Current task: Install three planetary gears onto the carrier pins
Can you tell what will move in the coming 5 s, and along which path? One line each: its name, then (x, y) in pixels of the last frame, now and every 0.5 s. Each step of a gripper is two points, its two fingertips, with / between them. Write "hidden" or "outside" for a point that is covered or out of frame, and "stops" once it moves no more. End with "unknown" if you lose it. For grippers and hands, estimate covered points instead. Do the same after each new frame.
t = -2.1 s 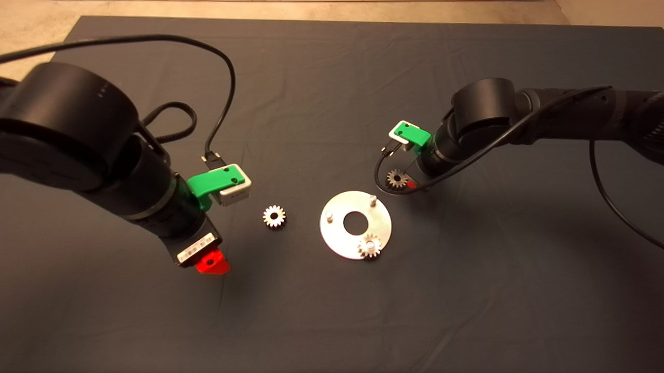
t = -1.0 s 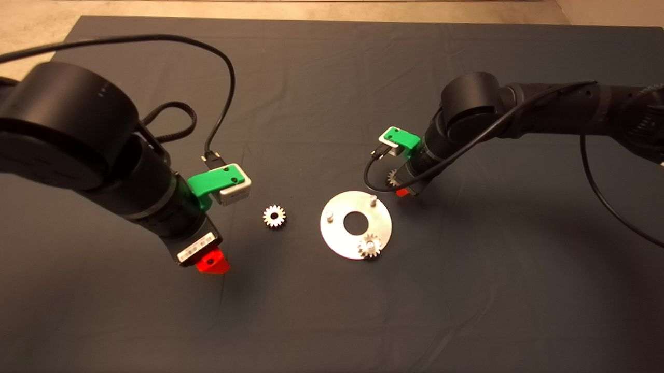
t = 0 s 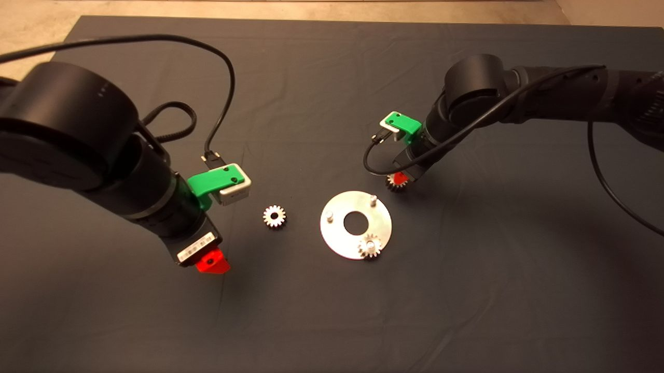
robot's right gripper: (397, 181)/(417, 163) (396, 186)/(416, 168) (394, 193)/(413, 175) (391, 193)/(410, 175) (391, 199)/(409, 182) (392, 198)/(407, 183) (393, 198)/(407, 183) (396, 193)/(409, 179) (389, 192)/(403, 177) (388, 188)/(401, 174) (390, 183)/(401, 171)

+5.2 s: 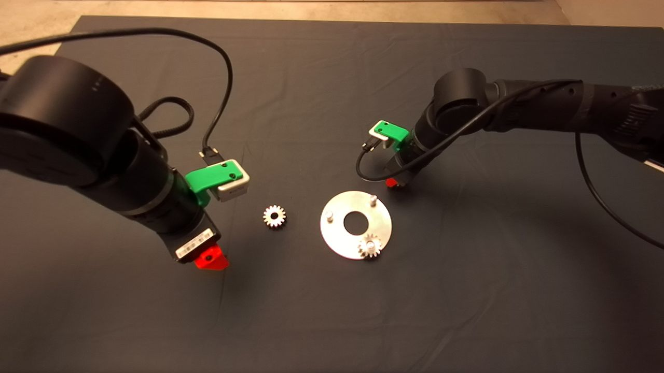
small silver gear: (396, 179) (396, 179) (396, 179) (396, 179) (396, 179) (397, 179) (398, 179) (399, 179) (400, 181) (400, 182) (403, 167)
robot's right gripper: (390, 183)/(401, 171) (391, 183)/(402, 171) (391, 184)/(404, 170) (393, 185)/(406, 171) (393, 185)/(406, 171) (393, 186)/(405, 172) (397, 185)/(408, 172) (398, 185)/(408, 174) (398, 186)/(407, 175) (397, 188)/(406, 178) (401, 170)/(410, 160)

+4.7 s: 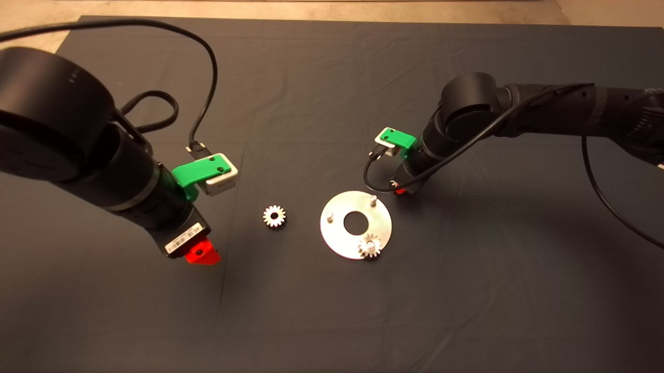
small silver gear: (400, 182) (402, 161) (400, 164) (396, 168) (393, 177) (394, 187) (388, 189) (383, 193) (378, 197) stops
robot's right gripper: (399, 189)/(407, 179) (402, 167)/(411, 157) (400, 169)/(408, 160) (394, 179)/(401, 168) (393, 183)/(400, 172) (397, 191)/(403, 180) (393, 195)/(400, 183) (385, 197)/(392, 185) (384, 204)/(391, 192) (376, 206)/(382, 194) (381, 203)/(388, 190)

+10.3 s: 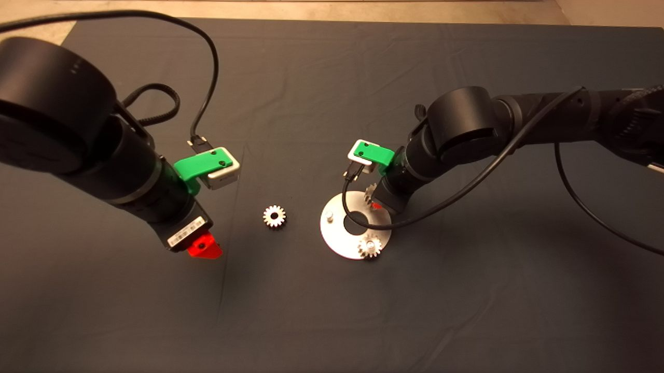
robot's left gripper: (182, 207)/(216, 250) (182, 206)/(216, 249) (182, 206)/(216, 249) (182, 206)/(216, 249) (181, 206)/(215, 249) (181, 206)/(215, 249) (181, 206)/(215, 249) (182, 206)/(216, 249) (185, 205)/(219, 247) (209, 202)/(240, 247) (229, 199)/(260, 245)
robot's right gripper: (376, 201)/(382, 189) (375, 199)/(381, 187) (374, 204)/(381, 193) (374, 204)/(380, 193) (374, 204)/(380, 192) (373, 205)/(381, 192) (371, 207)/(381, 190) (372, 206)/(385, 183) (395, 220)/(410, 192) (446, 256)/(456, 224) (474, 266)/(483, 231)

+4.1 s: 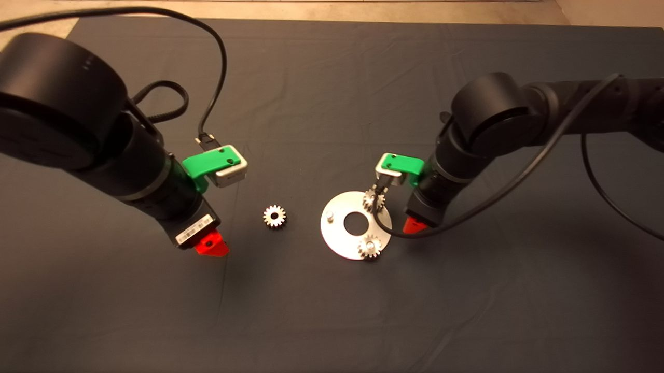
robot's left gripper: (189, 205)/(223, 248) (216, 200)/(247, 245) (232, 199)/(262, 245) (238, 206)/(266, 252) (249, 208)/(276, 250) (258, 195)/(285, 235) (262, 198)/(287, 237) stops
robot's right gripper: (407, 230)/(421, 201) (456, 256)/(466, 224) (479, 272)/(488, 235) (489, 270)/(496, 231) (521, 288)/(527, 247) (554, 347)/(554, 300) (561, 369)/(558, 319) (553, 362)/(552, 314) stops

